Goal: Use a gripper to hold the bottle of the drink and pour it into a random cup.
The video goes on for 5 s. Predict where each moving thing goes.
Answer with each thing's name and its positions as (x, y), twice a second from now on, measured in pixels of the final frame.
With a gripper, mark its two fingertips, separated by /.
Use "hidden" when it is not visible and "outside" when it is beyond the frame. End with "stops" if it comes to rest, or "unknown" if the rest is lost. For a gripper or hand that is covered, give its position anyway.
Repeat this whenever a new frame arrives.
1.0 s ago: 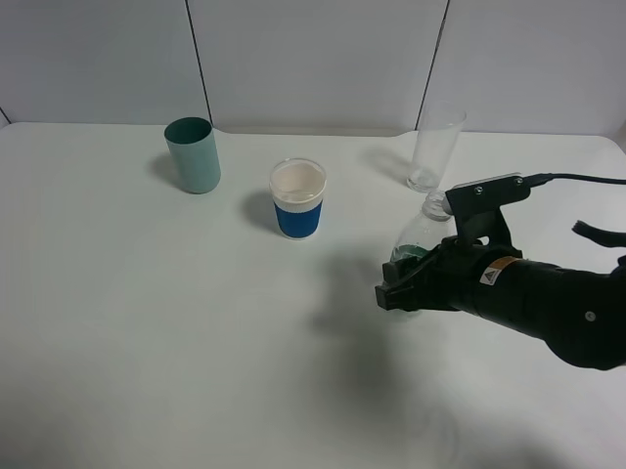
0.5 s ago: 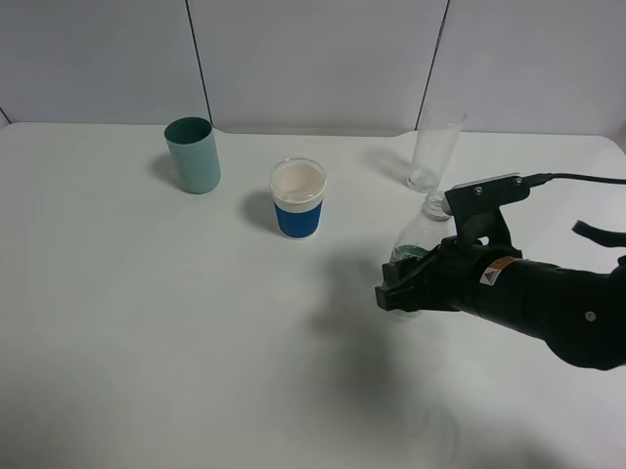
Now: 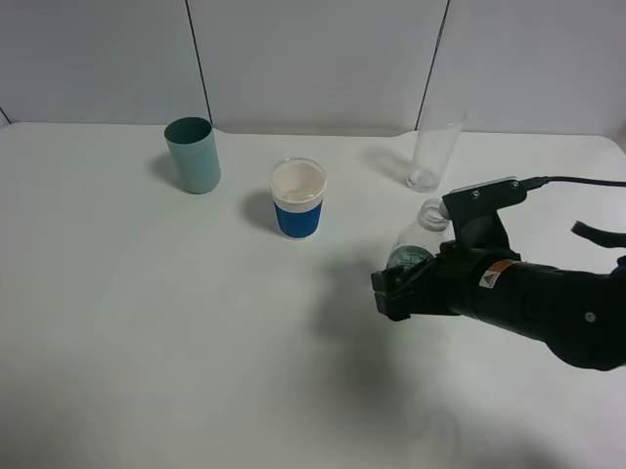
black robot gripper: (374, 282)/(429, 261) (367, 287)/(432, 260) (364, 281)/(432, 255) (363, 269)/(433, 243) (366, 243)/(440, 214) (375, 185)/(451, 154) (380, 149)/(457, 117) outside outside outside outside

